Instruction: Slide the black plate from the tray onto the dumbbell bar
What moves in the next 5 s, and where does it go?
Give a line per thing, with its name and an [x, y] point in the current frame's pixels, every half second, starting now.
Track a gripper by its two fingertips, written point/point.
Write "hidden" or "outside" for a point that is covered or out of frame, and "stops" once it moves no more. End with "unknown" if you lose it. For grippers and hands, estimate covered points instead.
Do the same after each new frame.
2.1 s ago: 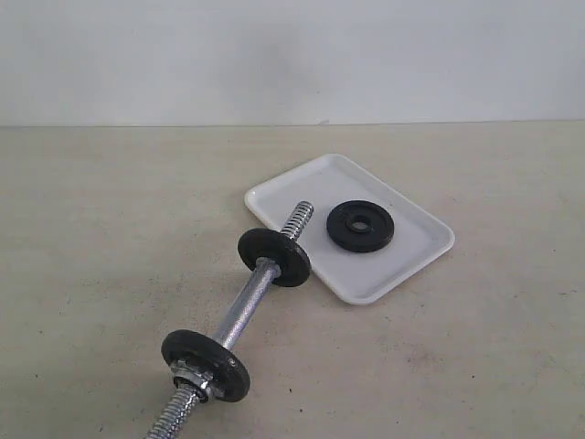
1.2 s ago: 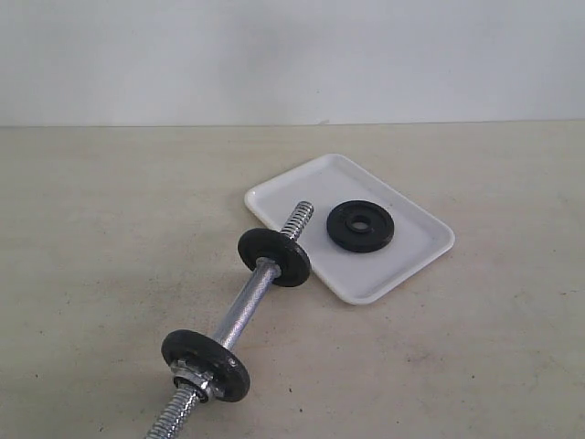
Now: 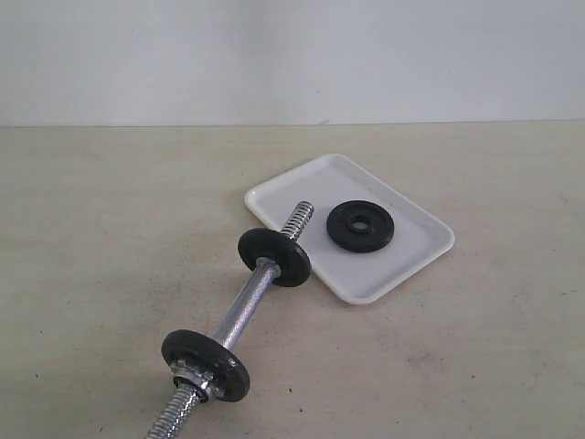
robot's left gripper: outside outside outside outside outside outside [29, 112]/[28, 113] outside stops

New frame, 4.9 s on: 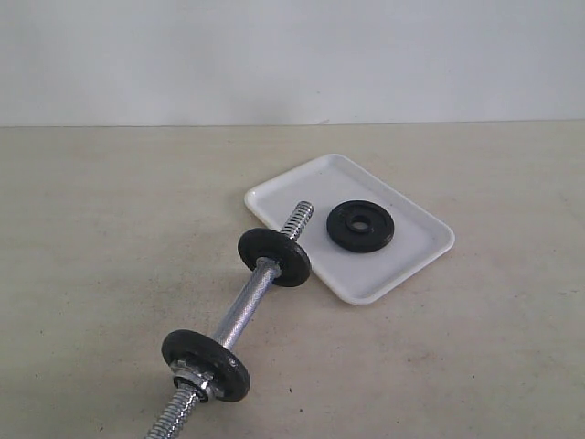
robot's left gripper: outside outside outside outside outside outside outside outside/[54, 194] [148, 228]/[214, 236] [236, 251]/[312, 280] [227, 260]/[298, 286]

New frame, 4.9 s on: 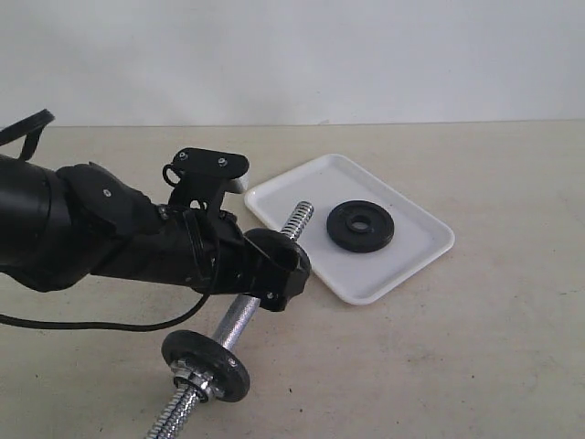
chrome dumbbell bar with two plates: [238, 314] [238, 314] [238, 314] [238, 314] [238, 314] [239, 313] [231, 308] [229, 306] [230, 310] [232, 304] [197, 266]
robot's left gripper: [228, 255]/[301, 281] [220, 261]/[292, 287] [226, 273]/[295, 301] [231, 269]/[300, 297] [235, 288]/[292, 315] [241, 288]/[292, 312] [255, 284]/[272, 293] [255, 284]/[272, 294] [262, 285]/[277, 297] [273, 269]/[287, 284] [234, 231]/[249, 244]

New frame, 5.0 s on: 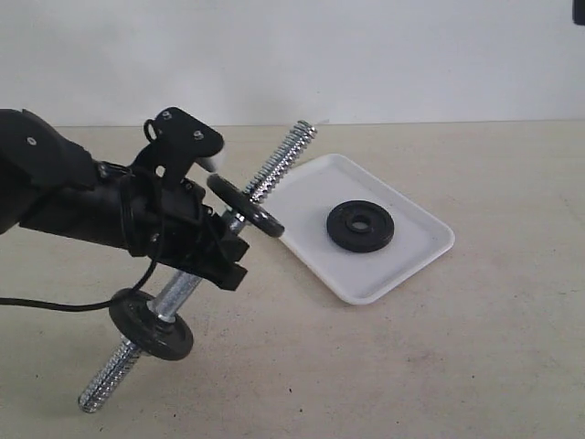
chrome dumbbell bar with two plates: [197, 266] [177, 250] [177, 251] [177, 251] [177, 251] [177, 254] stops
robot's left gripper: [234, 231]/[249, 244] [209, 214]/[224, 225] [209, 215]/[224, 226] [209, 215]/[224, 227] [209, 215]/[224, 227] [210, 219]/[225, 231] [210, 223]/[225, 236] stops
robot's right gripper: outside [453, 66]/[524, 63] [352, 170]/[416, 142] [319, 171]/[396, 144] [309, 195]/[381, 170] [317, 217]/[382, 185] [347, 214]/[410, 185] [332, 237]/[392, 213] [326, 234]/[386, 212] [326, 237]/[386, 215] [325, 235]/[387, 217]

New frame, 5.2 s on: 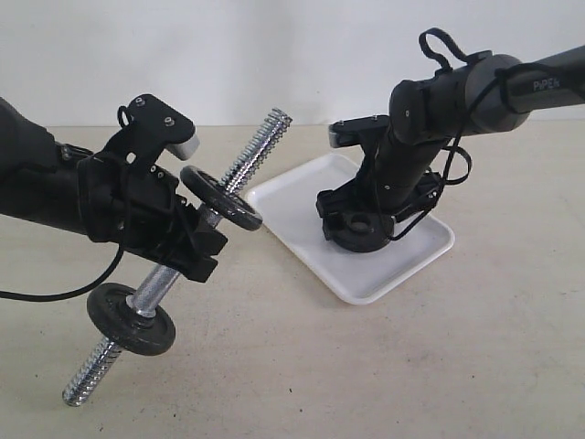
robot's right gripper: [329, 232]/[393, 217] [329, 238]/[394, 216] [331, 238]/[395, 215] [331, 239]/[394, 215] [328, 245]/[390, 221] [330, 248]/[393, 224] [339, 249]/[401, 221] [337, 250]/[397, 221] [331, 253]/[390, 225] stops

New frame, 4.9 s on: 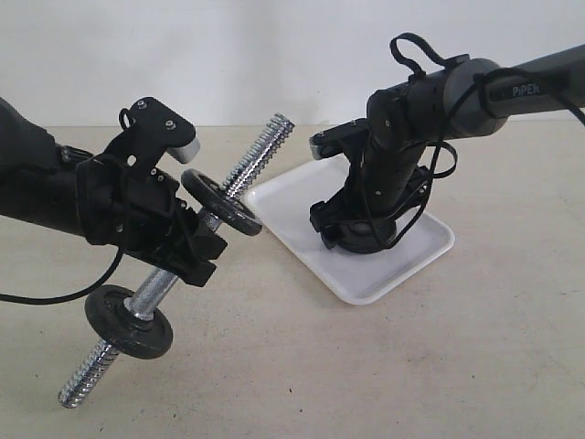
chrome dumbbell bar with two plates: [175, 262] [175, 262] [175, 262] [175, 262] [175, 262] [175, 262] [175, 262] [174, 264] [172, 265] [168, 266] [158, 263]
black weight plate: [363, 228] [363, 228] [363, 228] [361, 228] [359, 229] [357, 230] [356, 230] [370, 234] [361, 224] [350, 194] [369, 164]
robot's left gripper: [211, 227]/[225, 241] [211, 227]/[225, 241] [211, 227]/[225, 241] [211, 227]/[225, 241] [211, 227]/[225, 241] [211, 227]/[225, 241] [211, 227]/[224, 241] [210, 230]/[223, 244] [209, 230]/[223, 244] [206, 233]/[218, 249] [196, 234]/[206, 252]
robot's right gripper: [331, 255]/[390, 226] [333, 256]/[390, 224] [339, 259]/[395, 225] [332, 261]/[389, 230] [332, 262]/[388, 230] [333, 261]/[385, 231] [334, 259]/[384, 232] [343, 245]/[391, 228] [330, 234]/[375, 227] [323, 192]/[363, 197] [348, 151]/[381, 170]

